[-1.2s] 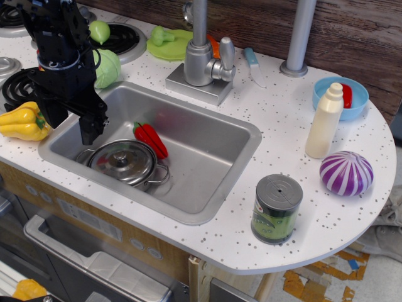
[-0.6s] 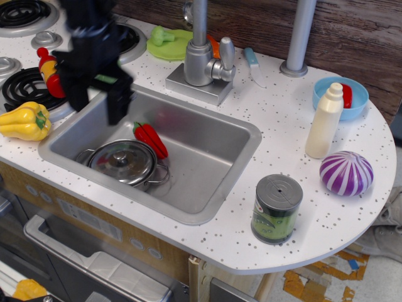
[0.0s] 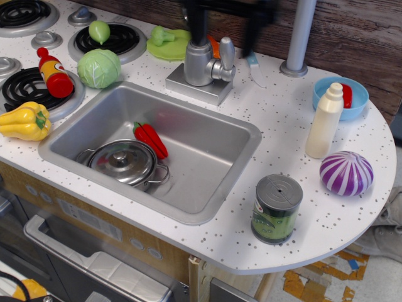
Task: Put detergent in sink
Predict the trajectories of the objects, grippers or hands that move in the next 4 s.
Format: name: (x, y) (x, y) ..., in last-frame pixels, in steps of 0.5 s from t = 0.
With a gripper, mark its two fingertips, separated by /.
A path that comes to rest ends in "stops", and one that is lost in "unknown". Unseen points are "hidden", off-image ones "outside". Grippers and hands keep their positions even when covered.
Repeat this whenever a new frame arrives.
cream detergent bottle: (325, 122) (325, 122) (325, 122) (325, 122) (312, 117) (274, 103) (228, 104) (205, 141) (199, 164)
black robot gripper: (197, 43)/(246, 55) (292, 42)/(343, 54) (309, 78)/(357, 87) (312, 102)/(352, 109) (301, 105)/(333, 111) (267, 89)/(296, 98) (223, 90)/(248, 100) (195, 119)/(225, 130) (183, 133)/(218, 145)

